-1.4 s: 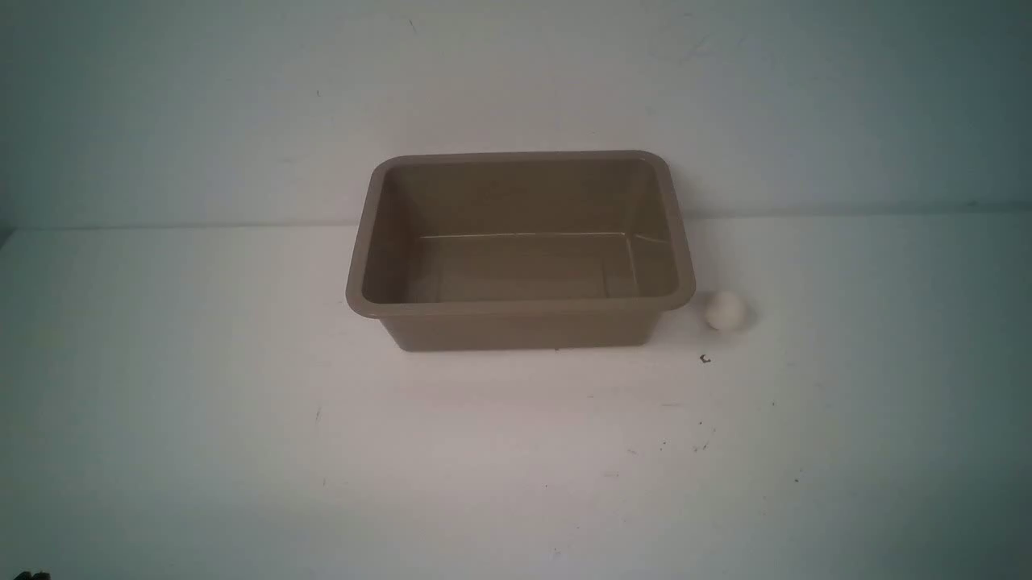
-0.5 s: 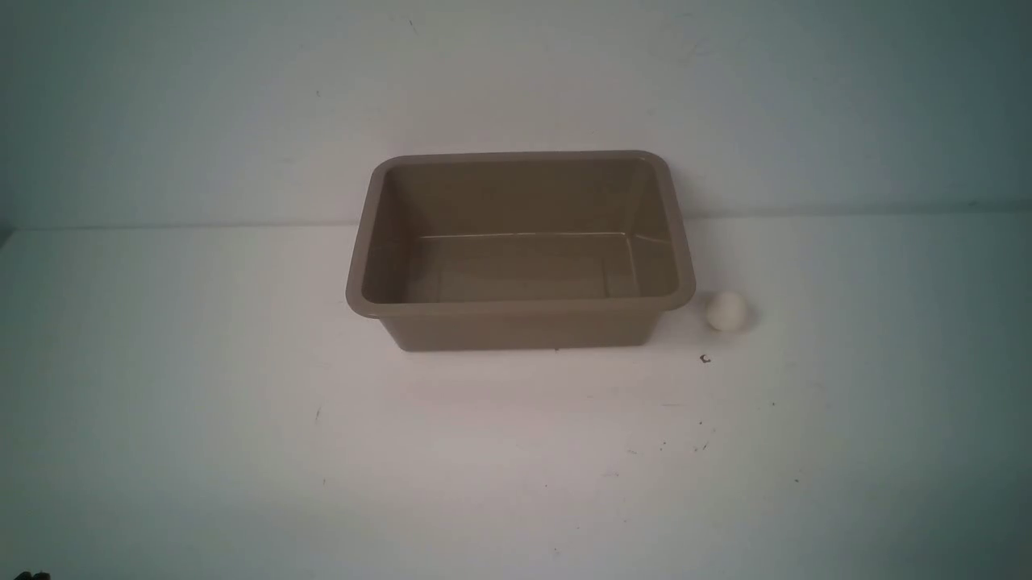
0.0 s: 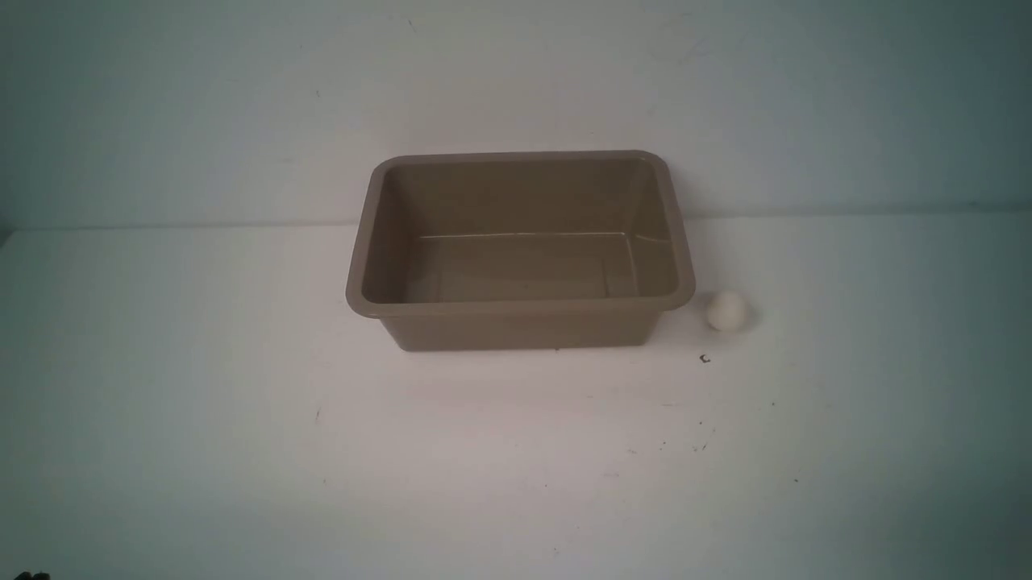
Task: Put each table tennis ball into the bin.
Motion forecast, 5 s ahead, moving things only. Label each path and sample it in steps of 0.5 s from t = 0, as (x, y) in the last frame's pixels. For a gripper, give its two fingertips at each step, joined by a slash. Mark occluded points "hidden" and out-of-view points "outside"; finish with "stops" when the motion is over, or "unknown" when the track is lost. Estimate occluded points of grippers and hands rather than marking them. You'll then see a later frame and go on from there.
robot's right gripper: outside outside outside (1025, 142)/(1025, 142) (795, 64)/(796, 63) outside outside outside (878, 217)/(880, 215) (766, 245)/(800, 232) (741, 288)/(780, 271)

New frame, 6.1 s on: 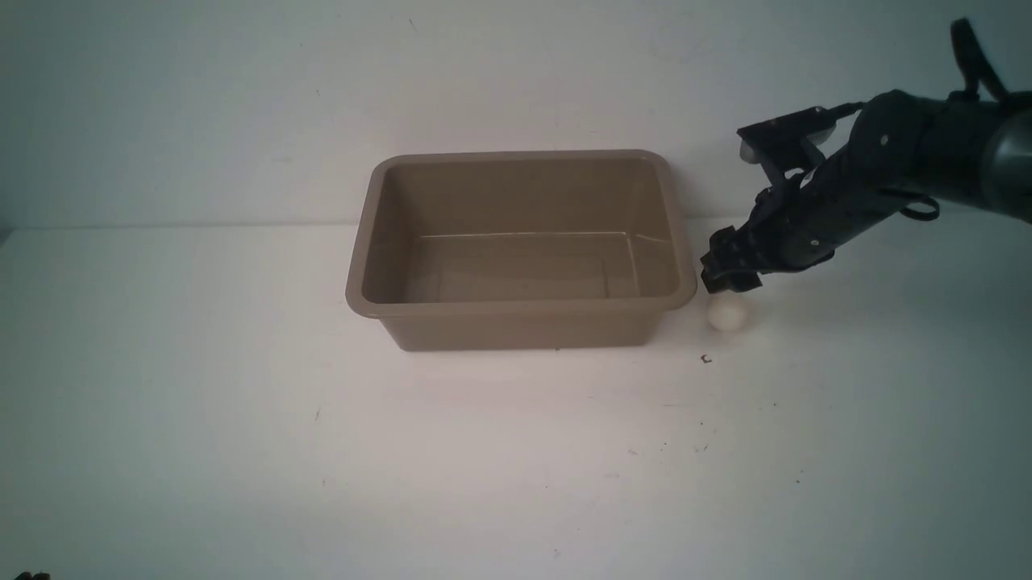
white table tennis ball: (726, 311) (726, 311) (722, 314) (732, 313) (753, 237) (622, 213) (595, 272) hidden (558, 316) (545, 315) (540, 313)
robot's right gripper: (716, 281)/(759, 264) (701, 300)/(742, 286) (700, 313)/(735, 302) (707, 310)/(737, 299) (728, 234)/(761, 219) (590, 211)/(621, 191) (570, 271)/(600, 254) (547, 210)/(582, 190) (746, 40)/(748, 39) outside outside

